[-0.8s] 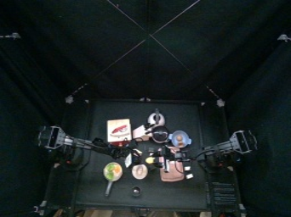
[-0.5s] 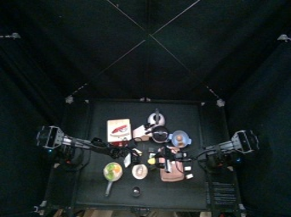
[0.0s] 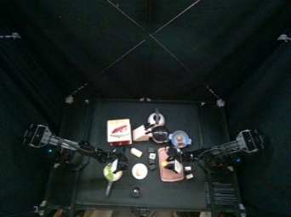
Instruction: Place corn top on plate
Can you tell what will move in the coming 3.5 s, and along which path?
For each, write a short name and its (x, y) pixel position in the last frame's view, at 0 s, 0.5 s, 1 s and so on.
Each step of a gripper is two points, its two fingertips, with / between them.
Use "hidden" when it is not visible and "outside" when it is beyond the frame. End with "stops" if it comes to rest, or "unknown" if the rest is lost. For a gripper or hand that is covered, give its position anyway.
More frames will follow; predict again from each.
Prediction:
yellow corn top: (165, 164) (167, 165) (166, 173) (165, 176) stops
left gripper: (128, 168)/(129, 161) (122, 172)/(124, 164) (121, 171)/(123, 163) (119, 171)/(122, 163) (118, 174)/(121, 166) (116, 176)/(119, 168) stops

